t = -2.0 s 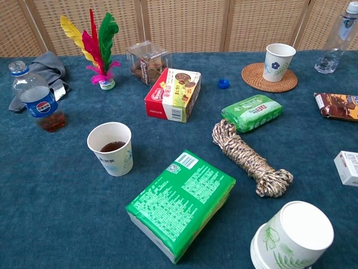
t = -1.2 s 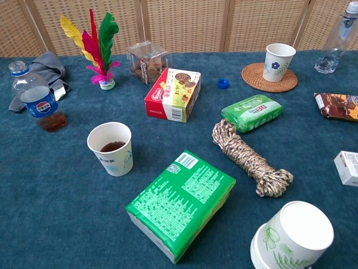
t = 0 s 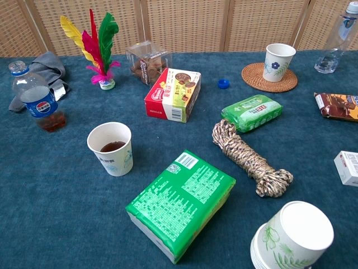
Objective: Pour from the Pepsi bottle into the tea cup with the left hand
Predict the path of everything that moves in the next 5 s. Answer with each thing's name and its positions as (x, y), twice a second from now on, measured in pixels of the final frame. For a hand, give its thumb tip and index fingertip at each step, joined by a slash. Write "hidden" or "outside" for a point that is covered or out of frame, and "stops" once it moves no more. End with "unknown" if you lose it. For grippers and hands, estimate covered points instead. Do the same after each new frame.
Pepsi bottle: (38, 99) (38, 99) (38, 99) (38, 99) (38, 99) (38, 99) (41, 99) (40, 97) (36, 95) (35, 91) (43, 87)
left robot hand: outside outside (8, 106)/(13, 66) (27, 108)/(30, 68) (33, 108)/(37, 69) (41, 107)/(45, 70) (44, 106)/(50, 74) (45, 103)/(52, 76) (41, 103)/(50, 78) (39, 104)/(56, 76) (45, 103)/(69, 77)

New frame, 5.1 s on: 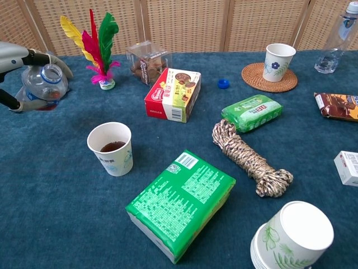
Pepsi bottle: (45, 86) (54, 88) (65, 88) (77, 94) (85, 97) (92, 96) (89, 99) (86, 99) (86, 97) (78, 97) (61, 89)
left robot hand: (46, 103)/(72, 77) (58, 104)/(83, 82) (68, 104)/(98, 84) (77, 108)/(108, 91) (80, 108)/(115, 94) (85, 104)/(121, 94) (82, 106)/(118, 98) (78, 105)/(115, 98) (79, 103)/(115, 96) (72, 106)/(107, 95) (62, 104)/(90, 82)

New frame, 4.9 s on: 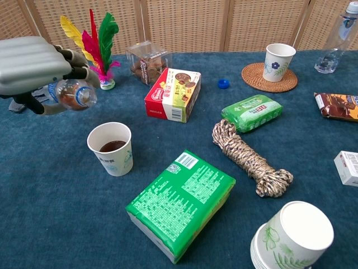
Pepsi bottle: (67, 92) (37, 77) (27, 80) (31, 92) (36, 101) (34, 105) (28, 105) (23, 105) stops
left robot hand: (67, 106)/(98, 86) (41, 93)/(61, 63) (34, 89)/(42, 60) (35, 99)/(40, 74) (42, 107)/(46, 81) (39, 113)/(40, 79) (33, 112)/(30, 75) (31, 113)/(27, 76) (31, 119)/(25, 79) (29, 120)/(21, 80) outside

